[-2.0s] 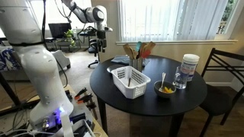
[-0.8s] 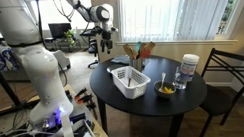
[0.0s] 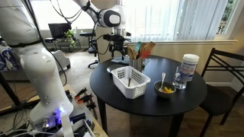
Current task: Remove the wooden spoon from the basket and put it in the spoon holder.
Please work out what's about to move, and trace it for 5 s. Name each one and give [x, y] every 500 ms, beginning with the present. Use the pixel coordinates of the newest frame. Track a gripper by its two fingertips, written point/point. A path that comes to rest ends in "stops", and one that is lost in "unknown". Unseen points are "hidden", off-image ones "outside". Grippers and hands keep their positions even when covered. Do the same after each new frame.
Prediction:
gripper: [122, 60]/[113, 58] [123, 64]/[113, 62] [125, 69]/[114, 66] [125, 70]/[114, 67] [123, 72]/[113, 69] [125, 76]/[114, 73] [128, 75]/[118, 72] [130, 78]/[119, 76] [130, 83]/[120, 81] [130, 84]/[119, 83] [131, 86]/[120, 85]

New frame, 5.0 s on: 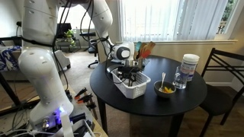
dark wooden spoon: [129, 85] [130, 86] [129, 85] [129, 84] [129, 78] [128, 73] [128, 69] [127, 66] [126, 62] [127, 56] [130, 51]
gripper: [131, 86]/[120, 85] [130, 86]/[124, 85] [130, 85]/[128, 85] [130, 84]/[128, 84] [130, 77]/[128, 77] [129, 71]/[127, 71] [129, 67]/[127, 67] [128, 65]/[126, 66] [128, 62]/[126, 63] [128, 60]/[126, 61] [130, 56]/[128, 57]

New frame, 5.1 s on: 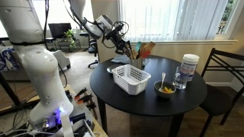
dark wooden spoon: [130, 50] [133, 48] [134, 46] [133, 45] [133, 45] [135, 41] [139, 30] [141, 31] [142, 35] [141, 37] [140, 39]
gripper: [131, 55]/[129, 56] [134, 49]/[133, 51] [135, 45]/[134, 46] [135, 44]/[134, 46] [135, 44]/[134, 46] [135, 43]/[134, 45] [139, 31]/[139, 33] [142, 33]/[141, 34] [142, 37]/[141, 38] [140, 40]/[140, 41] [139, 42]/[139, 43]

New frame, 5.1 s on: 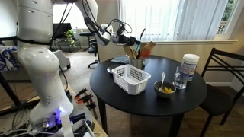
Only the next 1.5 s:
dark wooden spoon: [140, 39] [138, 41] [137, 40] [138, 48]

